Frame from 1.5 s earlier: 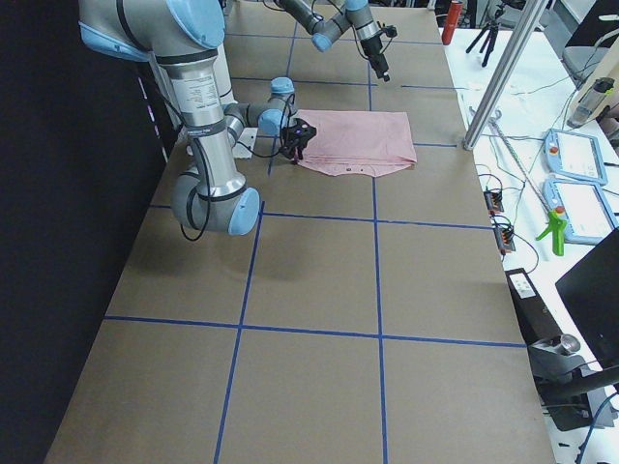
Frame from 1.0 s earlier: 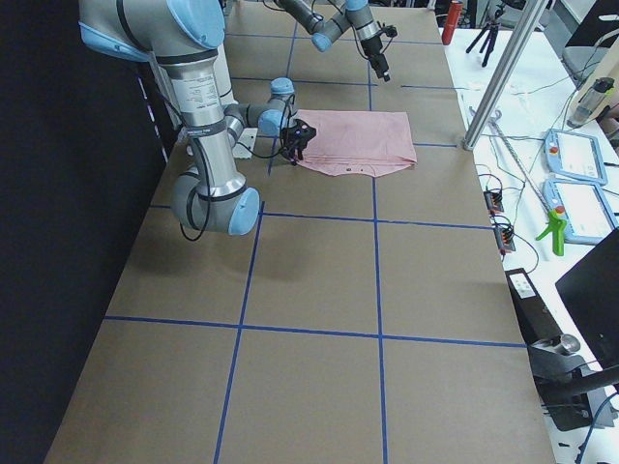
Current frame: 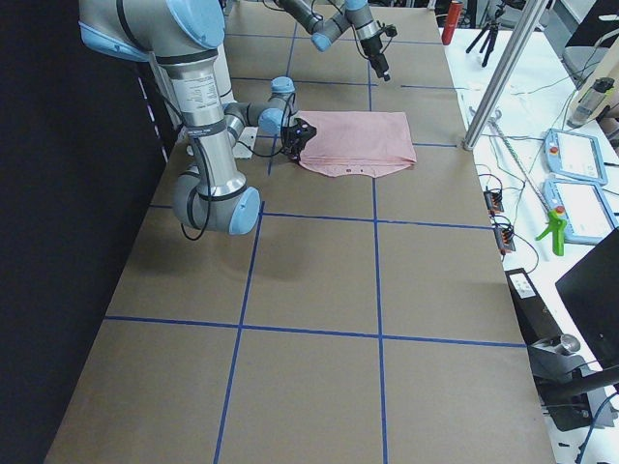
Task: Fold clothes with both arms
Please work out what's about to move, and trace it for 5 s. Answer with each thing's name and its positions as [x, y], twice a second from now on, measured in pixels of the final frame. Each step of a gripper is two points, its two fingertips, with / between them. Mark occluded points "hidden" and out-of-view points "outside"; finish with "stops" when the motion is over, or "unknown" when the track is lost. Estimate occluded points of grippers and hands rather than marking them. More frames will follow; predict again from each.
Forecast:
robot's left gripper: [380, 80]/[387, 83] [348, 84]/[356, 86] [309, 100]/[317, 105] [297, 105]/[304, 111] [294, 107]/[300, 113] [292, 110]/[297, 116] [290, 113]/[293, 117] [291, 115]/[291, 115] [290, 103]/[290, 103] [318, 85]/[318, 85] [357, 85]/[357, 85]
robot's right gripper: [298, 162]/[298, 162] [298, 159]/[298, 159] [299, 157]/[299, 158] [300, 157]/[300, 157] [301, 157]/[300, 157] [301, 157]/[300, 157] [300, 157]/[300, 158] [301, 157]/[300, 157] [300, 150]/[300, 150] [313, 138]/[313, 138] [358, 134]/[358, 135]

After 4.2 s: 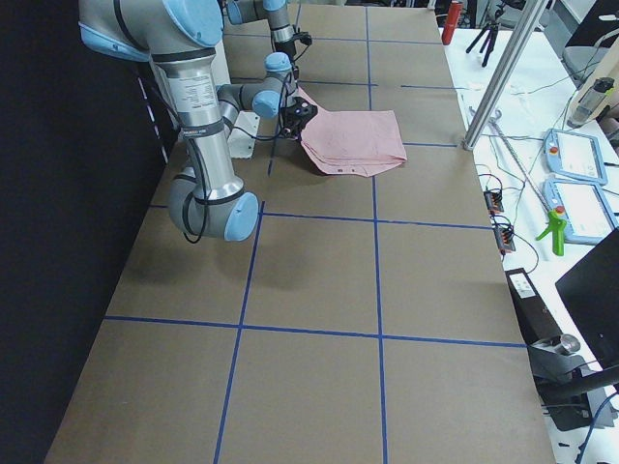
pink shirt: [349, 139] [358, 140] [367, 141] [372, 141] stops
robot's left gripper: [295, 92]/[296, 92] [340, 83]/[340, 83] [366, 89]/[366, 89] [382, 98]/[382, 98] [404, 90]/[406, 95] [404, 72]/[404, 81] [403, 26]/[399, 34] outside outside outside outside
robot's right gripper: [300, 142]/[300, 143] [335, 135]/[335, 136] [375, 136]/[375, 136] [394, 146]/[394, 147] [420, 156]/[414, 163] [438, 170]/[428, 188] [455, 216]/[450, 242] [429, 258]/[431, 290] [388, 287]/[389, 320] [367, 293]/[371, 326] [367, 284]/[371, 317]

